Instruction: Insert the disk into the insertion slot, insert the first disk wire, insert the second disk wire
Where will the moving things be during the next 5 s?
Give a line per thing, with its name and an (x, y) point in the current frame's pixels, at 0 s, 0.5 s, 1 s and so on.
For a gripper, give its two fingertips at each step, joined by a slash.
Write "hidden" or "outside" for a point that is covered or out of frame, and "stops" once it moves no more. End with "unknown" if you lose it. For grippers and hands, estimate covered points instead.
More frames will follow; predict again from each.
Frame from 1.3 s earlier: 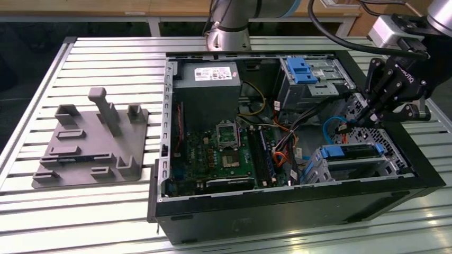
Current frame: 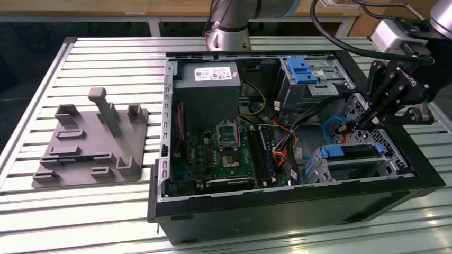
gripper: (363, 127)/(364, 130) (364, 129)/(365, 132) (365, 131)/(366, 135) (365, 133)/(367, 136) (365, 133)/(367, 136) (365, 133)/(367, 136) (365, 133)/(367, 137) (365, 134)/(367, 137) (366, 135)/(367, 138) stops

